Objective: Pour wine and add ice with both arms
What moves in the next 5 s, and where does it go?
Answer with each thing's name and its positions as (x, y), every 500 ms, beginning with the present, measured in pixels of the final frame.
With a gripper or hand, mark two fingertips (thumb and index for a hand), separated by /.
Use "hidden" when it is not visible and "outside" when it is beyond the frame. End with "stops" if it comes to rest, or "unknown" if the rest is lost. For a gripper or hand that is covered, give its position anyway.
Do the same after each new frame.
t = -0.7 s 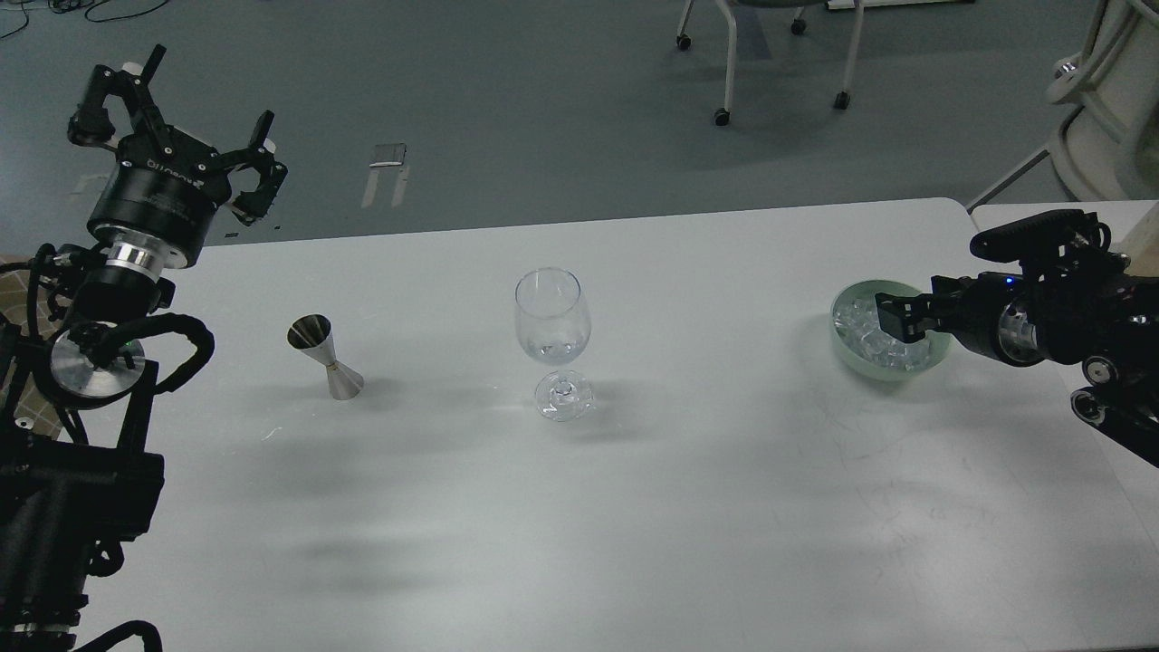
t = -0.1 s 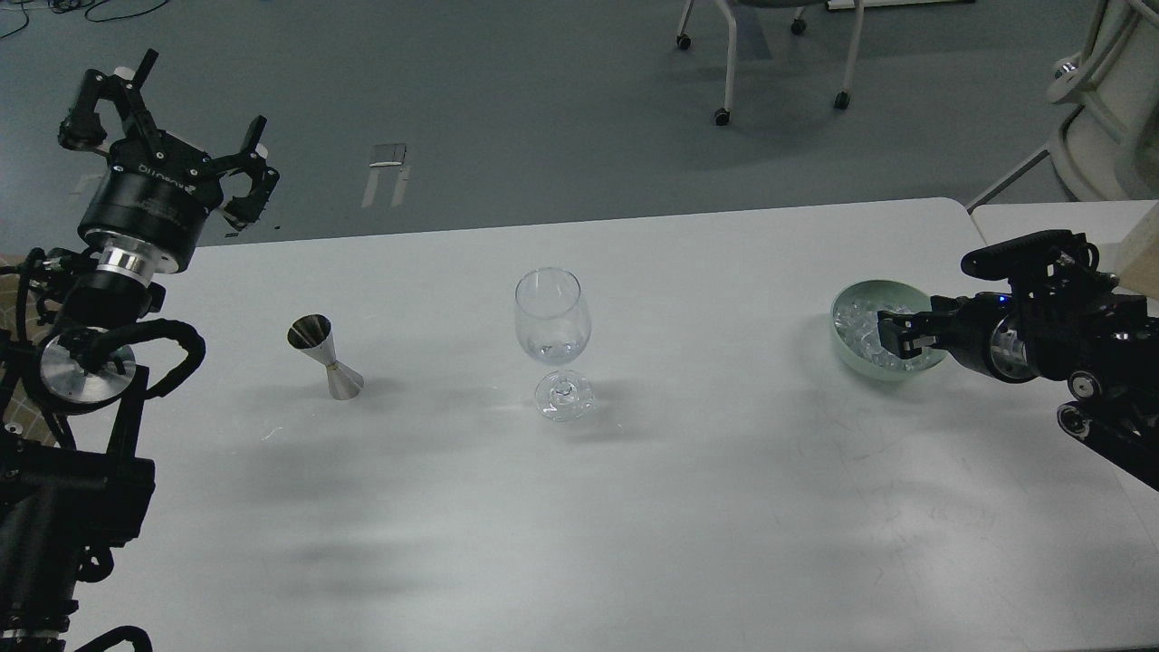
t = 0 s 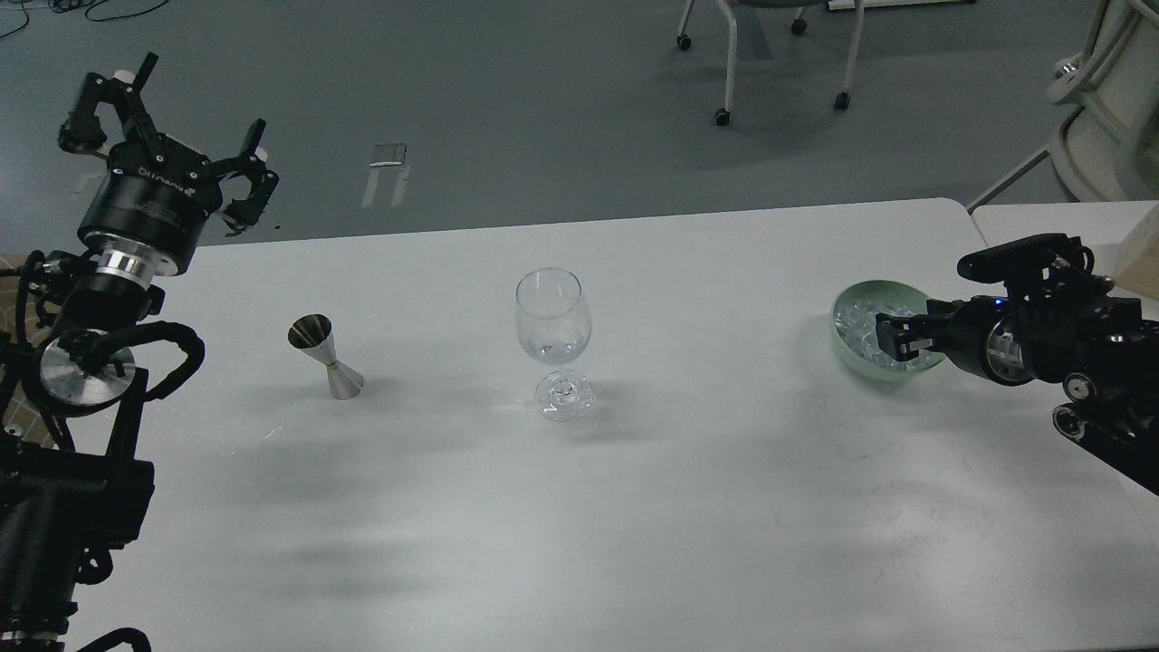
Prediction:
clear ice cube: (893, 317) (894, 296) (896, 276) (851, 215) (692, 220) (541, 225) (539, 229) (548, 292) (556, 340) stops
left robot hand: (261, 121)/(152, 56) (258, 121)/(150, 55) (255, 121)/(148, 55) (248, 117)/(141, 50) (241, 112)/(130, 44) (233, 107)/(119, 39) (231, 111)/(119, 44) (230, 116)/(119, 50) stops
right robot hand: (891, 326)/(878, 321) (896, 305)/(881, 301) (901, 283)/(884, 281) (859, 222)/(839, 222) (701, 227)/(680, 229) (552, 232)/(530, 236) (549, 236)/(528, 239) (554, 236)/(526, 244) (558, 220)/(521, 232) (560, 102)/(532, 99) outside
robot's left gripper: (153, 59)/(253, 119) (156, 72)/(253, 130) (149, 63)/(248, 121) (140, 50)/(241, 110) (132, 46)/(235, 106) (121, 45)/(225, 106) (120, 48)/(223, 108) (120, 52)/(223, 111) (120, 55)/(222, 114) stops
robot's right gripper: (881, 327)/(921, 315) (899, 331)/(914, 327) (899, 322)/(899, 322) (847, 198)/(847, 198) (587, 189)/(587, 189) (538, 247)/(538, 247) (534, 247)/(540, 245) (524, 258)/(551, 246) (519, 253)/(553, 238) (521, 149)/(595, 131) outside

